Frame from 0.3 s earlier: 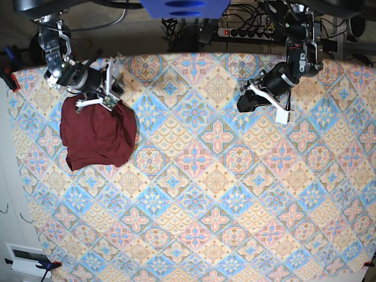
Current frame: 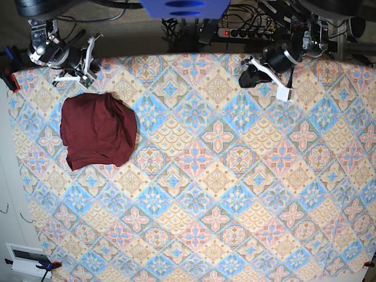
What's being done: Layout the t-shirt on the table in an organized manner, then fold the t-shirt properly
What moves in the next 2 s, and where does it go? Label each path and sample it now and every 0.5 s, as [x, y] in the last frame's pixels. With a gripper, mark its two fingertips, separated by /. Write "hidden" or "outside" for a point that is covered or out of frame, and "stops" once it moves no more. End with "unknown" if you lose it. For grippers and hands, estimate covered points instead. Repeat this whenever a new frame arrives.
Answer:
robot's left gripper: [244, 78]/[243, 78] [270, 23]/[270, 23] [253, 4]/[252, 4] [240, 10]/[239, 10] [229, 18]/[229, 18]
robot's right gripper: [92, 63]/[92, 63] [96, 18]/[96, 18] [98, 9]/[98, 9] outside [151, 15]/[151, 15]

